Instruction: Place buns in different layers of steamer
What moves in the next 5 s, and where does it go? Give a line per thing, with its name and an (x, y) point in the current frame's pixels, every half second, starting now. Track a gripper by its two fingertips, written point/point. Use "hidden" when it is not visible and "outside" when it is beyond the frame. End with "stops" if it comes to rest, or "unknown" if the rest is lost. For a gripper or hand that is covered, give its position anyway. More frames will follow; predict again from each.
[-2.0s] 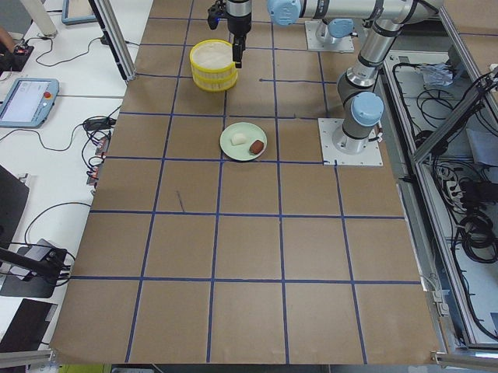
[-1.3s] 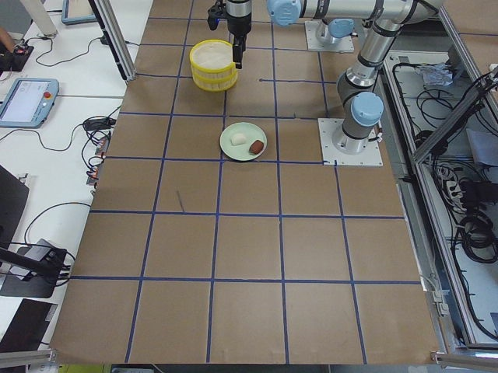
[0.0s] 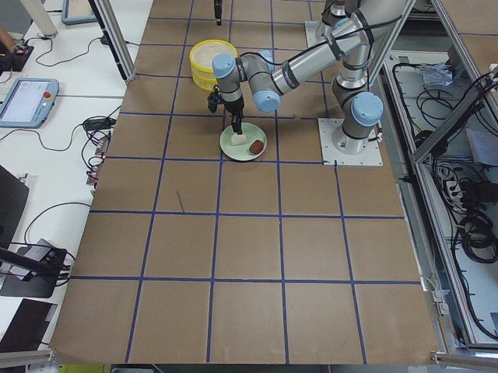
white bun: (238, 139) (233, 137) (226, 128) (218, 103) (216, 76) (216, 68) (216, 68) hidden hidden hidden hidden
yellow steamer layer with white liner: (213, 59) (213, 59) (214, 58) (215, 47) (215, 24) (216, 16) (217, 15) (216, 19) (214, 25) (212, 31) (212, 43)
robot's left gripper: (241, 134)/(242, 119) (240, 144)/(241, 132) (227, 133)/(227, 130) (216, 102)/(216, 101) (214, 77)/(214, 75) (216, 61)/(215, 59) (216, 66)/(213, 54) (216, 67)/(214, 50) (217, 68)/(214, 51) (213, 89)/(215, 75) (232, 124)/(235, 110)
robot's right gripper: (220, 26)/(220, 16) (216, 44)/(217, 34) (218, 48)/(218, 44) (218, 42)/(218, 41) (216, 14)/(216, 13) (219, 4)/(219, 4) (220, 5)/(220, 4) (219, 6)/(219, 5) (219, 7)/(219, 6) (217, 22)/(218, 21) (217, 41)/(217, 40)

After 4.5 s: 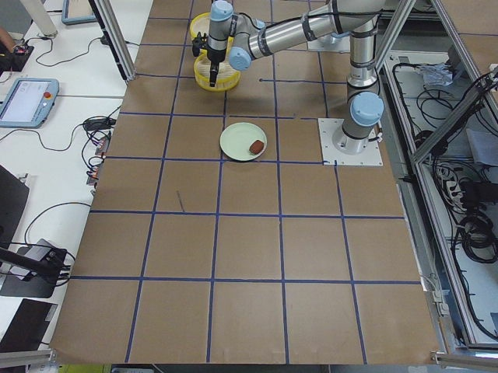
brown bun: (257, 147) (257, 147) (257, 147) (256, 146) (256, 145) (255, 144) (254, 143) (253, 143) (248, 134) (239, 117) (231, 100)
yellow steamer layer with white liner: (212, 30) (212, 42) (212, 54) (213, 58) stops
robot's left gripper: (213, 87)/(214, 73) (231, 123)/(234, 108) (249, 143)/(250, 128) (252, 148)/(254, 136) (253, 145)/(253, 142) (244, 139)/(244, 139) (240, 132)/(240, 132) (246, 143)/(247, 132) (252, 145)/(253, 134) (254, 144)/(254, 138) (235, 119)/(236, 117)
robot's right gripper: (218, 21)/(218, 20) (217, 40)/(217, 39) (217, 45)/(218, 44) (219, 46)/(219, 45) (220, 46)/(221, 45) (221, 47)/(222, 45) (217, 36)/(219, 27) outside outside outside outside

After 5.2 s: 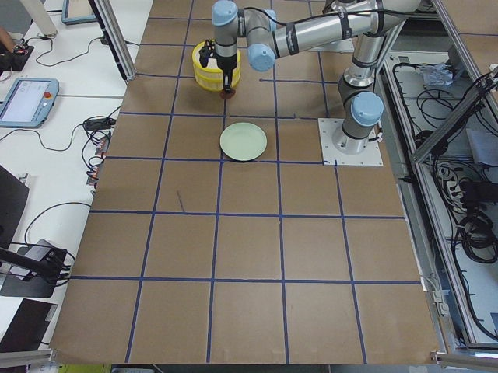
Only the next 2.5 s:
brown bun: (227, 93) (224, 74) (220, 54) (218, 48) (215, 49) (213, 49)
robot's left gripper: (229, 94)/(229, 93) (211, 44)/(211, 42) (211, 47)/(209, 39) (207, 59)/(208, 44) (209, 71)/(213, 56) (227, 66)/(230, 51)

